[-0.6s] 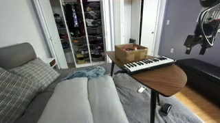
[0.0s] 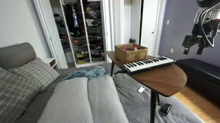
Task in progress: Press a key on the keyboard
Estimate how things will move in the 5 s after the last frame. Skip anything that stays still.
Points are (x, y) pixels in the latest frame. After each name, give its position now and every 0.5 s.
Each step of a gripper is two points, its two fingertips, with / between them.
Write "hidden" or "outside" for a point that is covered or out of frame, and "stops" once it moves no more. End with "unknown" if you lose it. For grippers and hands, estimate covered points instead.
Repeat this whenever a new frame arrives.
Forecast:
gripper: (198, 54)/(186, 54) (167, 54)/(159, 57) (151, 56)/(146, 60) (147, 55)/(141, 59) (143, 57)/(139, 59) (141, 61)/(140, 61) (139, 62)/(139, 62) (139, 63)/(139, 63) (139, 64)/(139, 64) (139, 64)/(139, 64) (139, 57)/(138, 58)

